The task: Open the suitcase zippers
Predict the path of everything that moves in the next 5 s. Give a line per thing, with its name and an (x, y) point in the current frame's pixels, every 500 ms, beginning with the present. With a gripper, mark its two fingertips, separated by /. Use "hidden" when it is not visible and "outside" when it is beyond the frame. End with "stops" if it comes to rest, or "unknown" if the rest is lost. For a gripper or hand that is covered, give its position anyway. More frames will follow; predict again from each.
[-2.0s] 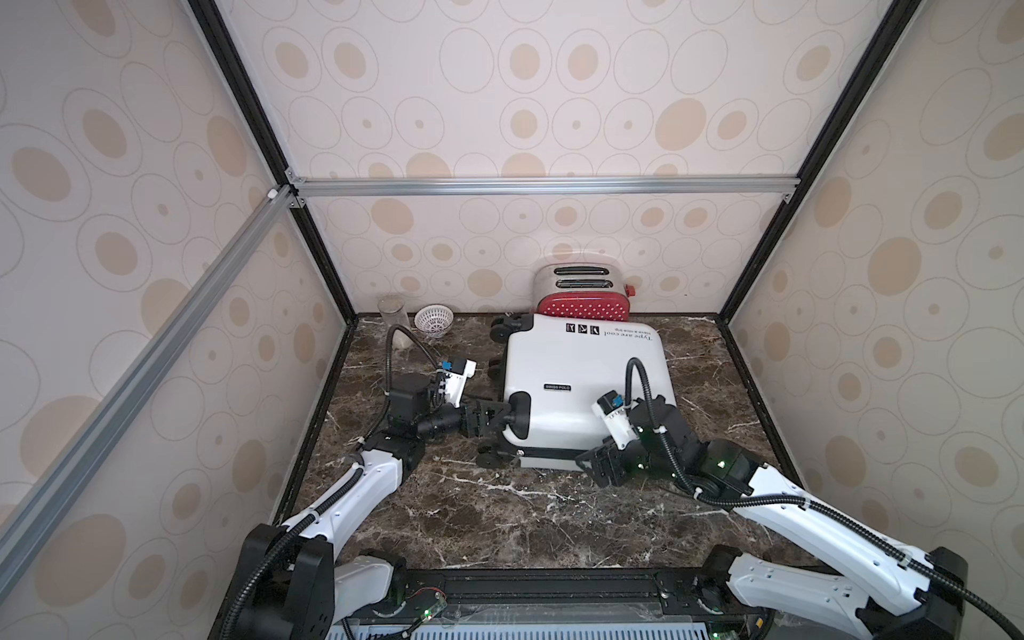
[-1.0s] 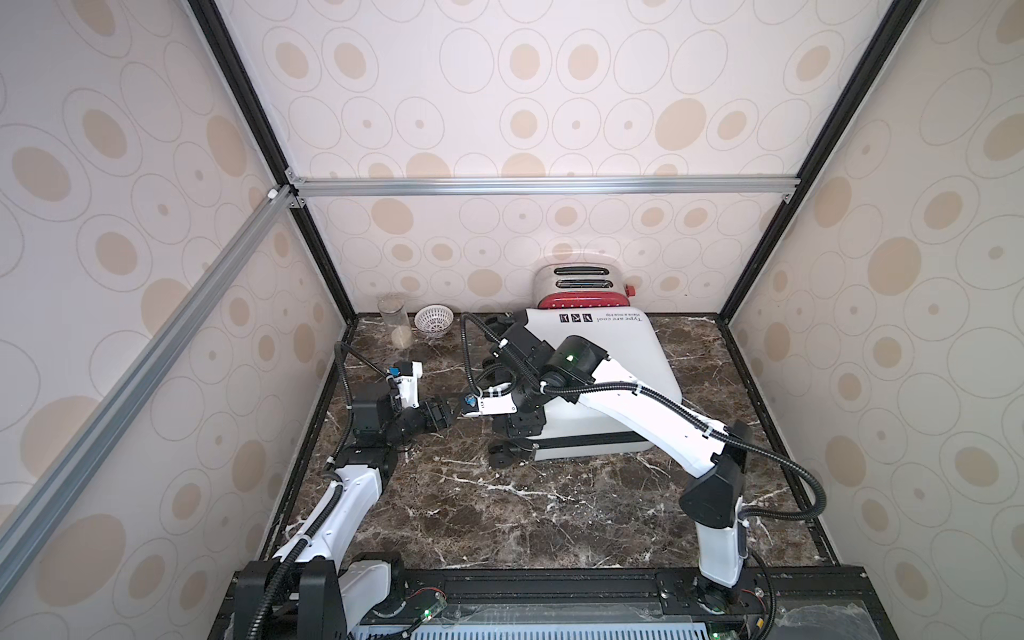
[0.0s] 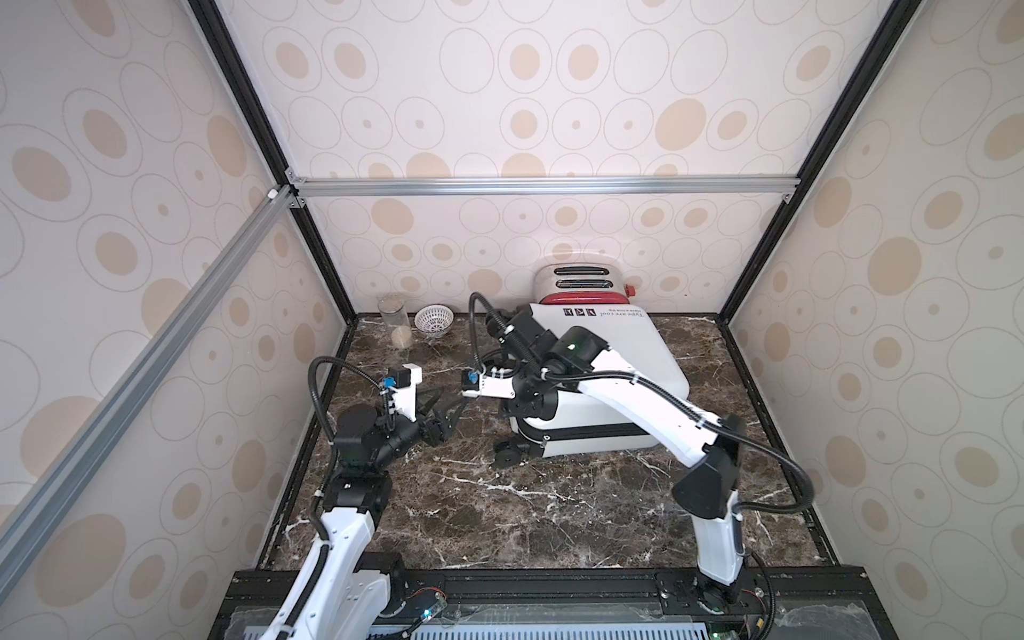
left gripper: (469, 398)/(458, 422) (504, 427)/(493, 450) (513, 419)/(509, 431) (517, 420)/(516, 430) (521, 422)/(522, 429) (522, 421)/(524, 428) (514, 426)/(516, 434) (496, 418)/(500, 427) (509, 427)/(512, 435) (541, 445)/(543, 451) (537, 437)/(539, 444)
right gripper: (509, 411)/(528, 416) (504, 368)/(518, 381) (500, 368)/(514, 381) (499, 364)/(513, 377) (498, 359)/(511, 373) (498, 357)/(510, 371) (498, 362)/(510, 375) (509, 383)/(516, 403) (519, 393)/(522, 416) (520, 387)/(522, 409) (522, 384)/(522, 408)

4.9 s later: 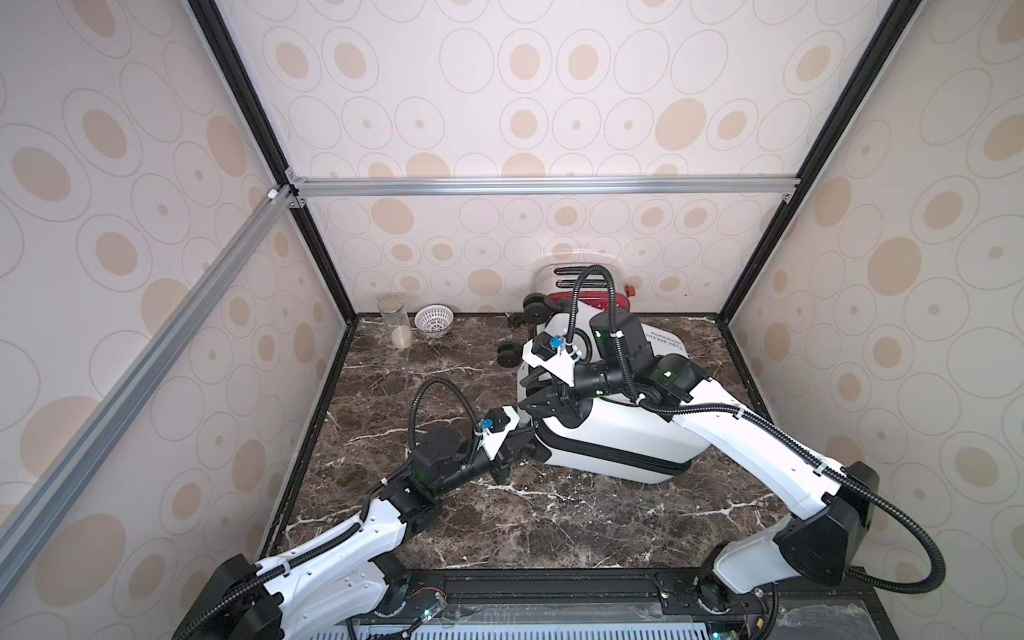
white hard-shell suitcase: (608, 394) (608, 394) (609, 394) (610, 395) (611, 395) (613, 398) (619, 409) stops
left gripper: (538, 438)/(539, 445) (534, 434)/(536, 440) (538, 434)/(540, 440) (542, 434)/(544, 440) (539, 432)/(541, 438) (530, 415)/(533, 423) (520, 411)/(521, 418) (528, 426)/(529, 432) (543, 438)/(545, 445) (545, 433)/(547, 440) (544, 427)/(546, 434)
right gripper: (522, 384)/(522, 408) (522, 386)/(522, 410) (522, 386)/(522, 409) (523, 386)/(522, 408) (523, 386)/(522, 408) (526, 399)/(526, 422) (535, 412)/(537, 435) stops

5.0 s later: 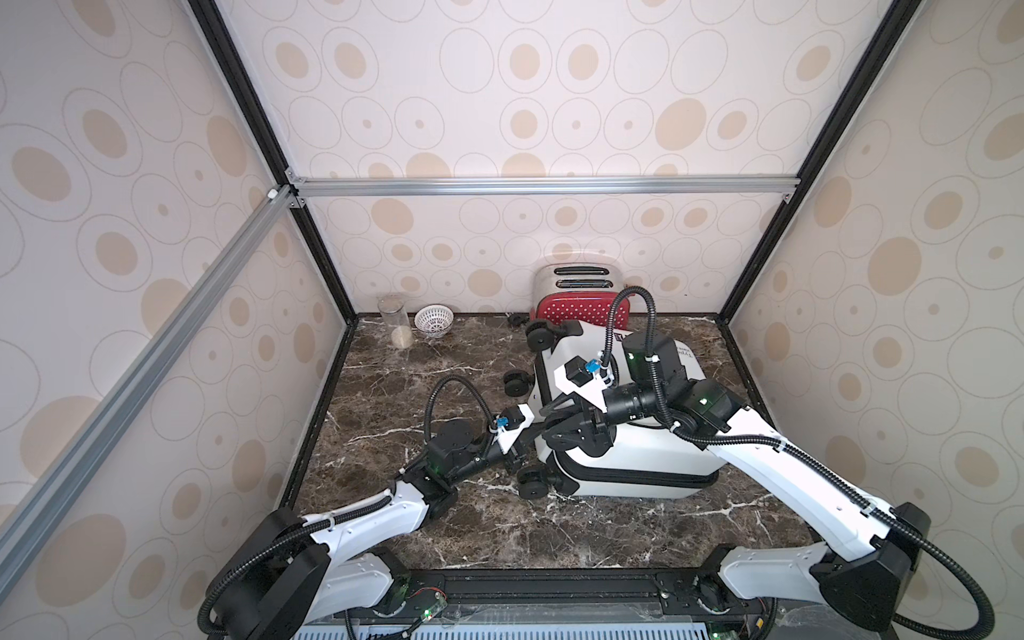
left gripper: (544, 427)/(546, 434) (542, 419)/(544, 426) (544, 424)/(546, 431) (546, 429)/(548, 435) (546, 426)/(548, 432) (542, 411)/(545, 417) (547, 432)/(549, 438) (550, 437)/(552, 444) (554, 432)/(555, 439) (548, 422)/(549, 428) (545, 404)/(546, 411)
right gripper: (539, 413)/(542, 437) (542, 416)/(546, 442) (542, 419)/(546, 444) (541, 422)/(546, 447) (542, 426)/(547, 450) (546, 430)/(551, 455) (547, 431)/(552, 457) stops

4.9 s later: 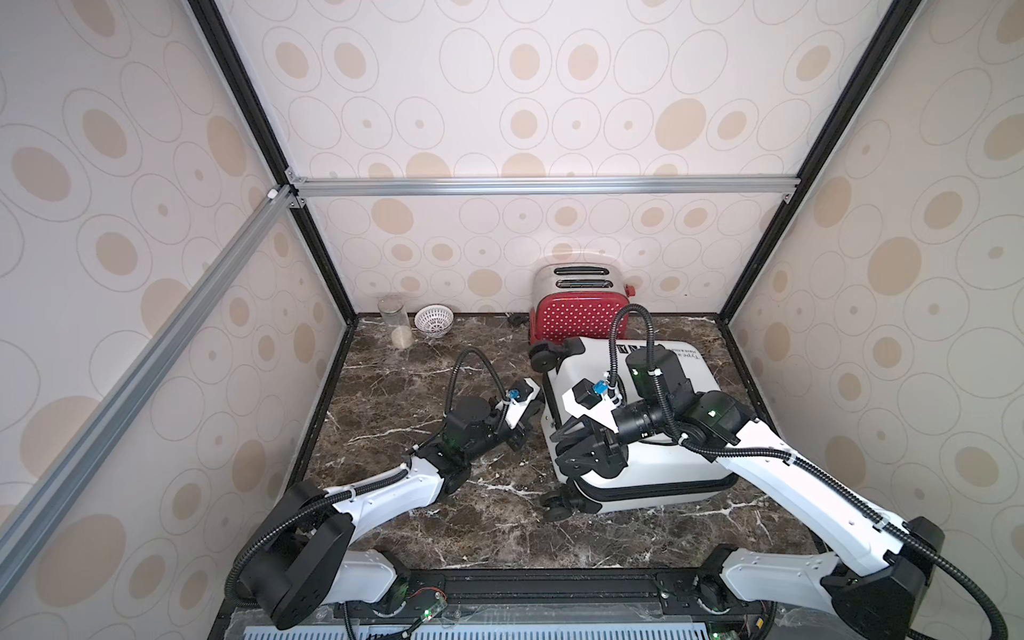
left gripper: (544, 402)/(546, 408) (548, 415)/(550, 421) (553, 428)/(554, 434) (555, 432)/(557, 438) (554, 422)/(555, 429) (540, 401)/(541, 410) (524, 390)/(524, 401) (506, 414)/(506, 425) (520, 416)/(522, 423) (536, 424)/(537, 431) (540, 424)/(542, 430)
right gripper: (550, 437)/(555, 462) (551, 438)/(556, 463) (552, 438)/(557, 464) (552, 438)/(557, 464) (552, 437)/(557, 462) (545, 451)/(550, 472) (542, 468)/(549, 484) (550, 487)/(567, 496) (547, 483)/(565, 490) (558, 487)/(576, 494) (564, 489)/(582, 497)

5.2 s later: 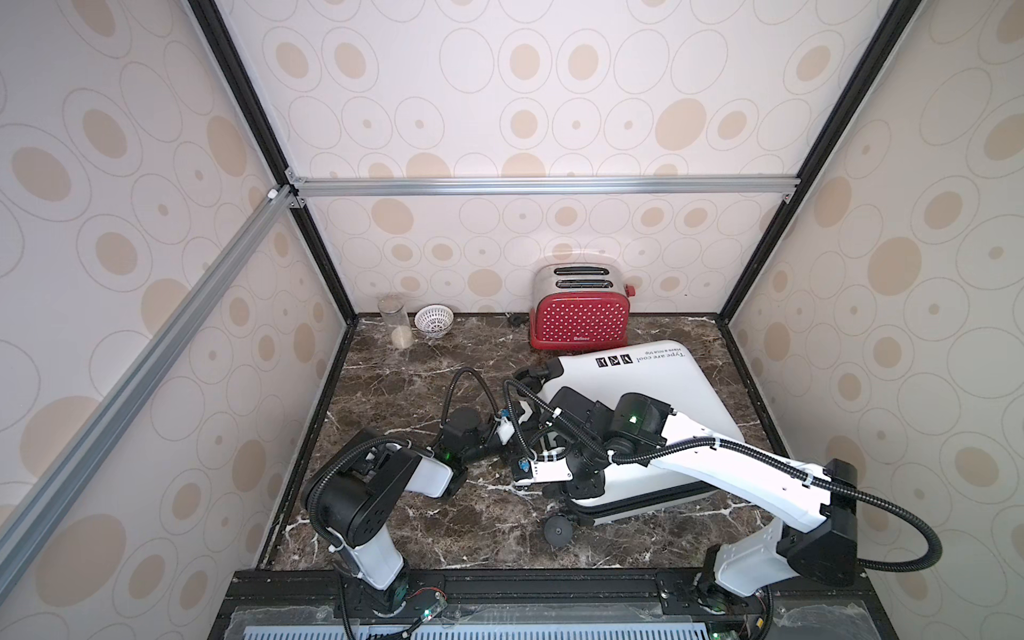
white hard-shell suitcase: (640, 430) (642, 432) (644, 436) (643, 445) (643, 430) (642, 426) (643, 422) (646, 427) (592, 399) (555, 398) (538, 416)
left gripper: (542, 422)/(544, 429) (545, 426)/(546, 432) (533, 403)/(534, 412) (525, 360)/(523, 371) (525, 407)/(522, 418) (557, 450)/(557, 459) (562, 432)/(562, 445) (578, 389)/(576, 405) (527, 329)/(524, 346) (502, 313)/(499, 329) (456, 334)/(454, 347)
right gripper: (566, 490)/(584, 498) (569, 490)/(586, 498) (579, 496)/(599, 503) (602, 506)/(624, 514) (576, 449)/(594, 464) (558, 432)/(574, 450) (538, 410)/(558, 434) (595, 358)/(598, 392) (618, 402)/(636, 431) (634, 393)/(646, 420) (670, 386)/(672, 410)

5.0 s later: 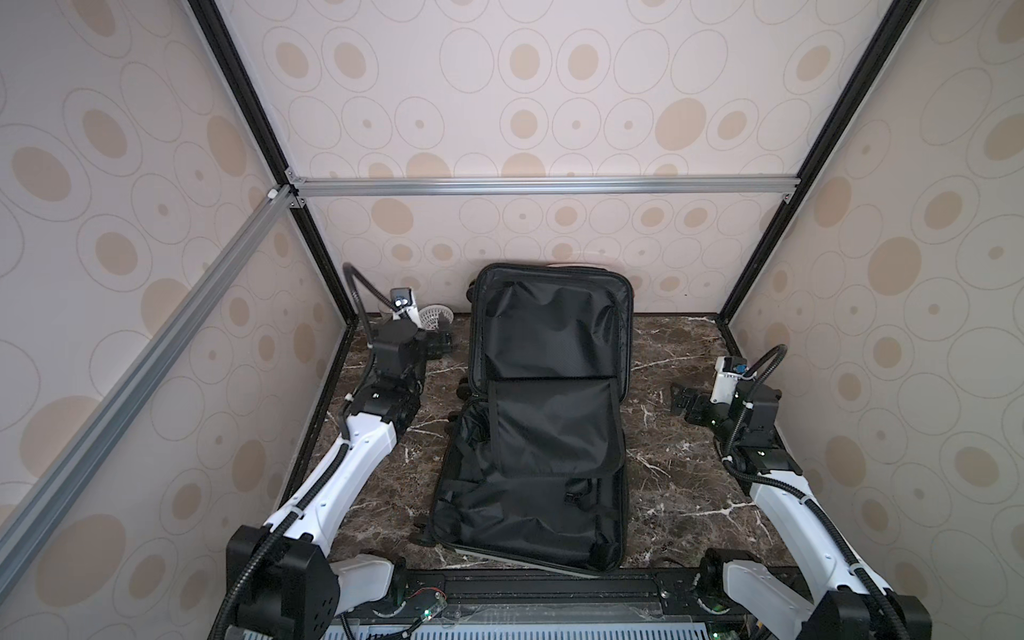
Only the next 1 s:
left gripper: (456, 334)/(454, 347) (445, 432)/(443, 443) (432, 416)/(432, 429)
right gripper: (670, 386)/(672, 410) (662, 413)/(661, 434) (648, 400)/(646, 424)

